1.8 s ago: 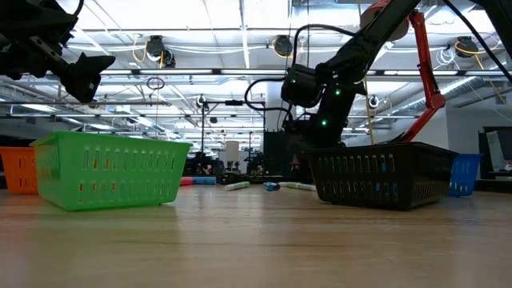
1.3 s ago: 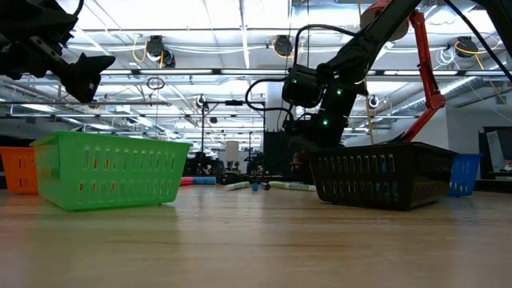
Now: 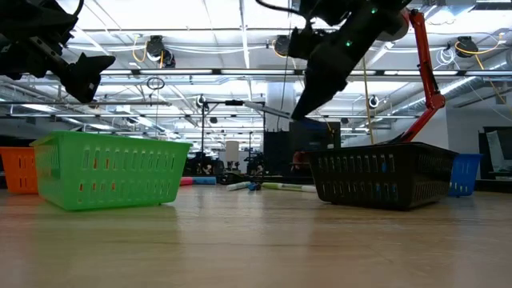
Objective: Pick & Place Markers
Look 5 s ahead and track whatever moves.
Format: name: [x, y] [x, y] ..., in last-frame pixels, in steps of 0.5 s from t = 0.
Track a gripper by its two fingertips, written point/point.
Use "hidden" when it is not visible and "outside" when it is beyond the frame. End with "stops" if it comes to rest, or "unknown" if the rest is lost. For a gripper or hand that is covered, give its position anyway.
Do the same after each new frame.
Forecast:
dark blue marker: [283, 114] [323, 118] [386, 106] [374, 187] [370, 194] stops
black marker: [258, 186] [257, 186] [257, 186] [257, 186] [257, 186] [257, 186] [256, 186] [254, 186] [251, 186] stops
light blue marker: [252, 186] [251, 186] [250, 186] [250, 186] [250, 186] [250, 186] [250, 186] [248, 186] [245, 186] stops
robot's right gripper: [298, 120]/[298, 120] [340, 123]/[339, 123] [405, 113]/[403, 113] [396, 113]/[389, 115] [316, 90]/[315, 90] [280, 95]/[285, 95] [287, 170]/[293, 169] [295, 195]/[298, 191] stops

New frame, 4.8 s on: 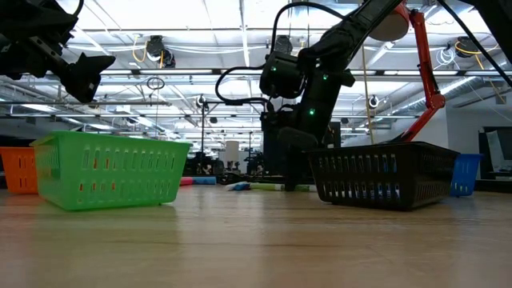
lime green marker: [285, 187] [288, 167] [292, 147] [300, 130] [328, 126] [360, 120] [379, 120] [378, 135] [374, 176] [372, 192] [372, 192]
robot's right gripper: [296, 194]/[296, 194] [290, 179]/[290, 178] [283, 143]/[283, 143] [302, 133]/[301, 134] [328, 131]/[328, 132] [374, 127]/[372, 128] [388, 126]/[386, 127] [390, 126]/[385, 127] [368, 124]/[364, 125] [279, 89]/[277, 89] [300, 58]/[299, 59]

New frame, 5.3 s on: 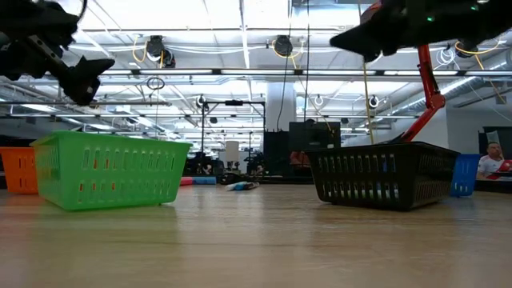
pale green marker: [238, 186] [238, 186] [238, 186] [238, 186] [238, 186] [235, 186] [233, 186] [234, 186] [233, 186] [237, 186] [249, 151]
black marker: [251, 186] [251, 186] [251, 186] [251, 186] [251, 186] [254, 186] [264, 186] [277, 186] [295, 186] [311, 186] [319, 186]
light blue marker: [242, 186] [242, 186] [242, 186] [242, 186] [242, 186] [242, 186] [243, 186] [248, 186] [258, 186] [270, 187] [286, 187]
robot's left gripper: [111, 61]/[75, 20] [121, 47]/[97, 2] [127, 53]/[107, 16] [156, 83]/[166, 61] [222, 139]/[241, 137] [219, 183]/[240, 186] [221, 175]/[241, 177] [216, 175]/[236, 181] [218, 186]/[237, 192] [222, 199]/[229, 201] [234, 159]/[235, 159]
robot's right gripper: [332, 42]/[332, 42] [341, 62]/[340, 63] [342, 58]/[341, 60] [343, 58]/[342, 60] [343, 60]/[343, 61] [344, 65]/[343, 67] [345, 69]/[344, 71] stops

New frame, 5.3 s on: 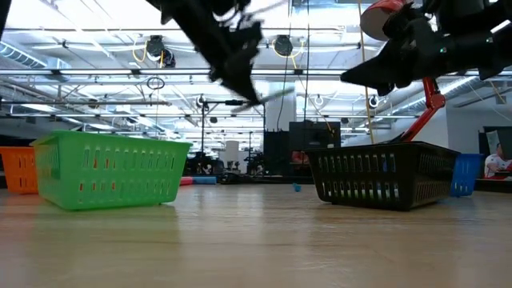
pale green marker: [263, 100] [302, 49] [300, 54] [300, 54] [303, 55] [333, 58] [390, 105] [400, 159] [379, 191] stops
light blue marker: [297, 187] [315, 187] hidden hidden hidden hidden hidden hidden hidden hidden hidden
robot's left gripper: [259, 102]/[260, 102] [297, 54]/[297, 53] [295, 58]/[295, 57] [294, 59]/[294, 58] [294, 59]/[295, 57] [295, 57]/[296, 53] [295, 58]/[296, 55] [294, 60]/[295, 56] [306, 96]/[317, 91] [290, 60]/[297, 51] [259, 43]/[263, 32]
robot's right gripper: [343, 77]/[342, 79] [322, 69]/[323, 75] [290, 40]/[292, 53] [291, 51]/[293, 56] [294, 49]/[294, 49] [312, 59]/[311, 60] [379, 84]/[373, 90] [386, 46]/[365, 66] [360, 36]/[346, 52] [335, 112]/[340, 117] [331, 155]/[338, 156]

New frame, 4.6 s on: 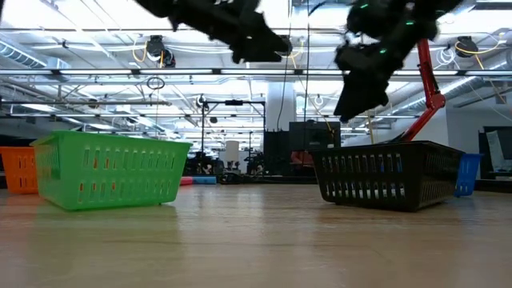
black marker: hidden hidden hidden hidden hidden hidden [322, 170] [326, 132] [350, 114] [369, 161] [372, 190]
robot's left gripper: [282, 57]/[288, 48] [257, 42]/[260, 31] [256, 45]/[260, 34] [256, 46]/[259, 36] [256, 46]/[259, 36] [256, 46]/[259, 36] [256, 47]/[259, 37] [256, 49]/[259, 40] [256, 49]/[259, 40] [256, 49]/[259, 40] [282, 92]/[286, 87]
robot's right gripper: [337, 116]/[343, 120] [332, 164]/[339, 165] [339, 176]/[347, 176] [347, 176]/[354, 175] [347, 182]/[354, 180] [347, 185]/[352, 183] [326, 179]/[326, 179] [299, 125]/[299, 125] [347, 111]/[346, 112] [344, 100]/[338, 108] [358, 7]/[343, 21]

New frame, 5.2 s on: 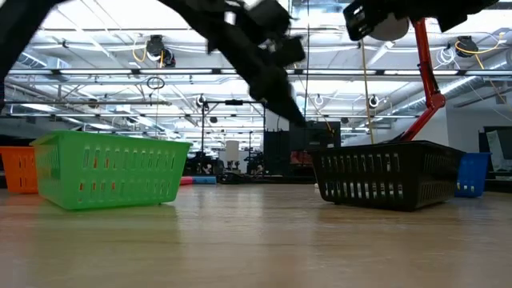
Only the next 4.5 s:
light blue marker: [339, 188] [339, 188] [339, 188] [339, 188] [339, 188] [332, 185] [336, 157] [373, 96] [381, 165] [380, 188]
robot's left gripper: [304, 124]/[302, 126] [337, 148]/[338, 152] [309, 82]/[309, 72] [253, 11]/[254, 0] [228, 20]/[232, 10] [228, 22]/[232, 14] [229, 22]/[232, 13] [229, 22]/[232, 14] [229, 22]/[232, 13] [228, 27]/[232, 16]
robot's right gripper: outside [383, 3]/[367, 15] [340, 51]/[336, 59] [335, 132]/[341, 132] [336, 189]/[343, 186] [339, 194]/[340, 194] [304, 139]/[304, 139] [357, 72]/[356, 73] [374, 91]/[368, 98] [373, 82]/[360, 93]

